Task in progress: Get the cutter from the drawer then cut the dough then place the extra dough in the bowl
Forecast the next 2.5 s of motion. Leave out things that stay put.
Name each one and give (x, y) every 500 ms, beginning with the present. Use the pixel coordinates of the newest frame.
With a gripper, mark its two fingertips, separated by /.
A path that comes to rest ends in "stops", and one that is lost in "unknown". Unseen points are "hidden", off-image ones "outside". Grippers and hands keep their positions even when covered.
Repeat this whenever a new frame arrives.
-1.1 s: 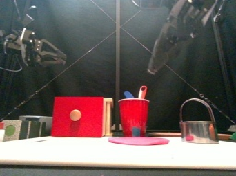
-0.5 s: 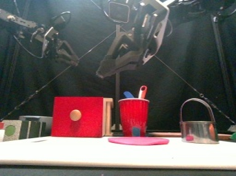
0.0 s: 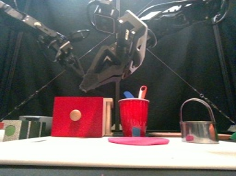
robot's left gripper: (81, 71)/(82, 69) (97, 95)/(97, 95) (94, 107)/(93, 106) (96, 110)/(95, 109) (97, 112)/(96, 111) (97, 113)/(96, 112)
robot's right gripper: (90, 73)/(90, 75) (74, 84)/(74, 85) (69, 87)/(70, 88) (66, 98)/(68, 99) (68, 106)/(69, 106) (68, 106)/(69, 107)

